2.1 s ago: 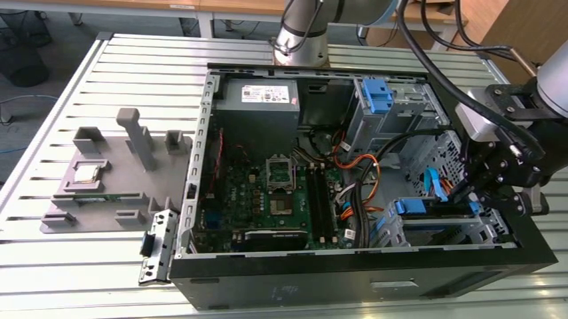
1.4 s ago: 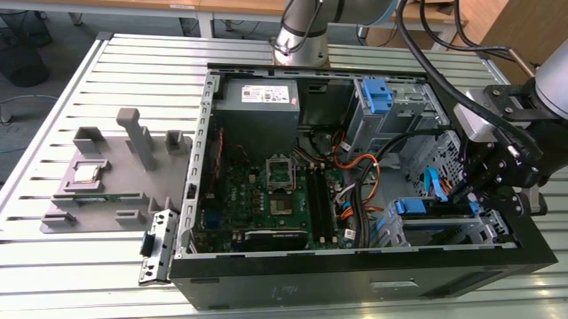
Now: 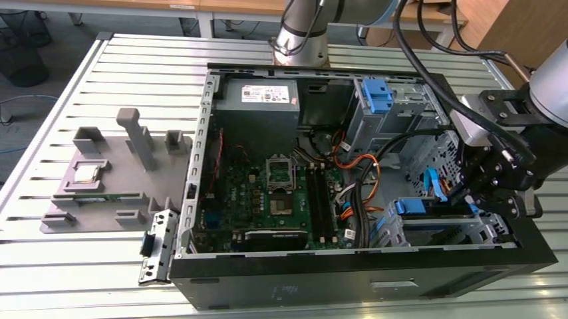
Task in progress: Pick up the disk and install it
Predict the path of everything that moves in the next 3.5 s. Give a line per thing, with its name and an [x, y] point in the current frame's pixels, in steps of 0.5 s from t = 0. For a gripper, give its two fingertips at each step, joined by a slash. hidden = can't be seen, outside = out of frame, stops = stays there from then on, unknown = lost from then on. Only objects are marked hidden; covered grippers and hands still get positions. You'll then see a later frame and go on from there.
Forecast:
gripper: [454, 197]/[456, 201] [454, 197]/[456, 202] [453, 195]/[457, 204] [455, 193]/[459, 202] [462, 187]/[466, 196] stops

